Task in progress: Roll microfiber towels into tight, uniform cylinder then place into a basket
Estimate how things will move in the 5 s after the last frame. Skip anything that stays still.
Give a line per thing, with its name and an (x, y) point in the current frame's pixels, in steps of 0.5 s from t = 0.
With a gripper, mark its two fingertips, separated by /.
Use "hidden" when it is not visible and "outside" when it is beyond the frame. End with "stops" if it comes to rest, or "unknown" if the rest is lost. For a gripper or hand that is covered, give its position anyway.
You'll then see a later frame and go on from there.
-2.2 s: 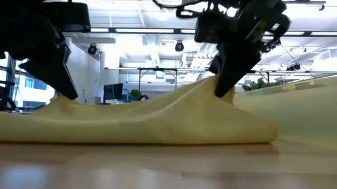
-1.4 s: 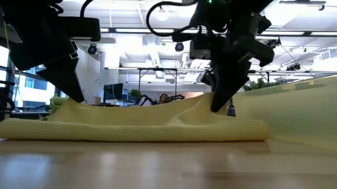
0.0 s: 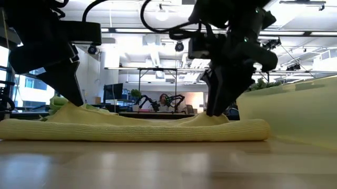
yellow microfiber towel: (135, 128) (135, 129) (135, 130) (135, 130) (135, 131) (128, 133) (122, 136) (122, 137) (125, 138) (135, 140) (135, 139)
pale yellow plastic basket: (296, 111) (296, 111) (296, 111) (297, 110) (303, 106) (308, 110) stops
robot's left gripper: (80, 95)/(80, 95) (79, 96)/(79, 96) (79, 88)/(78, 91) (90, 107)/(86, 108) (72, 124)/(69, 125) (54, 123)/(50, 118) (81, 94)/(72, 87) (80, 114)/(68, 113) (76, 131)/(66, 130) (116, 93)/(107, 88) (93, 110)/(80, 108)
robot's right gripper: (214, 116)/(208, 116) (220, 126)/(215, 125) (218, 122)/(214, 122) (225, 117)/(222, 118) (224, 134)/(221, 133) (219, 132)/(215, 129) (188, 99)/(188, 97) (211, 115)/(214, 114) (194, 120)/(196, 117) (191, 105)/(195, 105) (205, 124)/(208, 121)

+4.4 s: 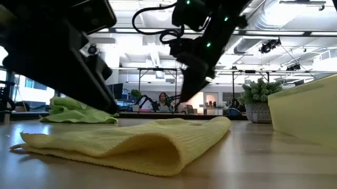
robot's left gripper: (116, 96)/(107, 90) (96, 110)/(84, 108) (80, 111)/(64, 108) (96, 101)/(86, 97) (82, 102)/(56, 106) (73, 113)/(29, 123) (88, 104)/(46, 124) (75, 123)/(10, 143) (87, 114)/(38, 132) (80, 116)/(32, 135) (66, 141)/(13, 153)
robot's right gripper: (181, 102)/(184, 101) (204, 114)/(208, 113) (189, 130)/(192, 125) (165, 103)/(168, 100) (203, 72)/(192, 70) (217, 120)/(196, 109) (233, 156)/(199, 137) (219, 155)/(189, 135) (225, 115)/(194, 105) (209, 140)/(184, 125) (211, 161)/(184, 143)

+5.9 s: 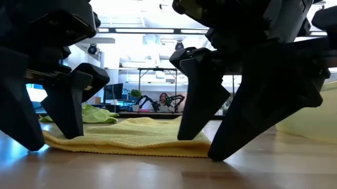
yellow microfiber towel: (130, 138) (120, 125) (113, 119) (111, 121) (110, 122) (113, 118) (113, 121) (112, 124) stops
robot's left gripper: (60, 145)/(18, 152) (54, 133)/(46, 133) (51, 93)/(49, 93) (48, 99)/(48, 98) (63, 109)/(63, 109) (79, 88)/(79, 88) (78, 115)/(78, 115) (76, 117)/(76, 117) (74, 117)/(74, 117) (67, 113)/(64, 113) (66, 79)/(45, 71)
robot's right gripper: (220, 182)/(192, 162) (211, 166)/(209, 165) (200, 132)/(200, 132) (175, 109)/(174, 109) (171, 116)/(171, 116) (168, 116)/(168, 116) (169, 117)/(169, 118) (152, 74)/(152, 79) (155, 126)/(154, 124) (170, 140)/(167, 135) (169, 139)/(166, 135)

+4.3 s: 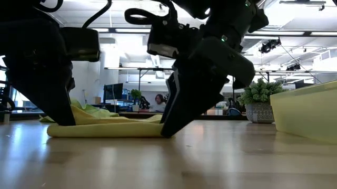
yellow microfiber towel: (112, 127) (114, 126) (114, 126) (114, 127) (115, 128) (109, 128) (102, 126) (101, 124) (102, 124) (99, 122) (97, 122)
robot's left gripper: (72, 118)/(72, 118) (48, 91)/(34, 82) (86, 94)/(65, 93) (83, 124)/(65, 132) (75, 129)/(71, 131) (62, 132)/(61, 132) (41, 122)/(41, 122) (53, 109)/(53, 109) (42, 101)/(42, 100) (70, 118)/(70, 118) (51, 98)/(51, 97)
robot's right gripper: (165, 137)/(162, 133) (170, 139)/(167, 135) (168, 138)/(165, 135) (167, 138)/(165, 135) (167, 132)/(165, 129) (170, 142)/(170, 141) (170, 144)/(170, 144) (162, 136)/(162, 136) (159, 116)/(159, 116) (153, 128)/(153, 128) (157, 110)/(157, 110)

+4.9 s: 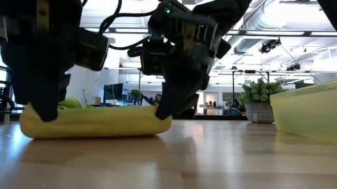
yellow microfiber towel: (96, 122) (99, 121) (101, 121) (102, 122) (104, 120) (103, 121) (101, 124) (101, 124) (99, 120) (99, 117) (100, 117)
robot's left gripper: (48, 106)/(48, 106) (64, 122)/(64, 122) (65, 100)/(65, 100) (63, 124)/(64, 124) (64, 126)/(65, 125) (63, 126)/(64, 126) (64, 124)/(65, 124) (67, 118)/(68, 117) (62, 97)/(59, 93) (77, 50)/(67, 41) (81, 76)/(70, 74)
robot's right gripper: (160, 118)/(160, 118) (146, 124)/(146, 124) (154, 114)/(154, 114) (145, 126)/(145, 126) (155, 85)/(152, 91) (133, 109)/(129, 104) (146, 129)/(142, 122) (154, 147)/(151, 141) (153, 145)/(153, 145) (161, 141)/(161, 141) (162, 139)/(162, 139)

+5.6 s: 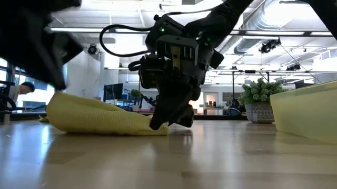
yellow microfiber towel: (102, 117) (103, 117) (102, 118) (103, 118) (104, 119) (107, 122) (110, 124) (113, 125) stops
robot's left gripper: (64, 75)/(60, 74) (70, 65)/(44, 63) (83, 72)/(58, 72) (84, 98)/(65, 100) (85, 79)/(65, 77) (84, 89)/(65, 90) (79, 123)/(61, 129) (70, 131)/(57, 128) (80, 130)/(73, 124) stops
robot's right gripper: (161, 138)/(161, 139) (160, 138)/(160, 138) (158, 137)/(158, 138) (157, 136)/(157, 137) (156, 136)/(156, 136) (155, 135)/(155, 136) (154, 133)/(155, 135) (175, 86)/(169, 94) (170, 102)/(161, 97) (168, 137)/(157, 123) (167, 120)/(159, 110)

